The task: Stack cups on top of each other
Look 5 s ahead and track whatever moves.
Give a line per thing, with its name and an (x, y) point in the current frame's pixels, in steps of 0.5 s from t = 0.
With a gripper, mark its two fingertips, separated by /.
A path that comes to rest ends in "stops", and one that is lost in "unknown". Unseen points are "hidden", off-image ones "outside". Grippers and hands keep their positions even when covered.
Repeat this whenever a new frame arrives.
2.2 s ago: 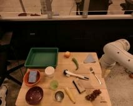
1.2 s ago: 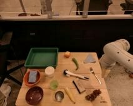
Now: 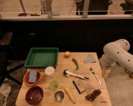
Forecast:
robot's right gripper: (103, 77)/(99, 62) (104, 78)/(95, 64) (104, 78)/(91, 66) (101, 78)/(87, 66) (89, 75)/(73, 70) (84, 75)/(69, 73) (84, 75)/(69, 73) (77, 78)/(62, 78) (71, 79)/(56, 82) (69, 81)/(54, 85) (67, 82)/(53, 86)

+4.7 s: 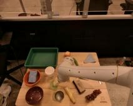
translucent green cup: (54, 85) (54, 85) (54, 85) (54, 85) (54, 85) (54, 86) (55, 85) (54, 81) (57, 83) (59, 84) (59, 87)
robot's right gripper: (68, 81)/(54, 86) (66, 82)/(52, 87) (65, 82)/(52, 87) (66, 82)/(52, 87) (62, 84)/(54, 87) (59, 86)/(57, 86) (59, 84)/(58, 85) (59, 81)/(58, 82) (59, 81)/(58, 81) (63, 84)/(62, 84) (64, 88)/(63, 88)

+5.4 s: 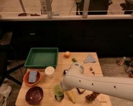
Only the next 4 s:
translucent green cup: (59, 90) (58, 91) (58, 93) (59, 94) (59, 94) (59, 94) stops
robot's right gripper: (63, 90)/(62, 91) (62, 92)/(61, 92) (63, 93)/(62, 93) (63, 94)/(62, 94) (64, 94)/(62, 94) (64, 94)/(62, 94) (65, 93)/(61, 94) (69, 92)/(56, 95) (71, 92)/(55, 96)

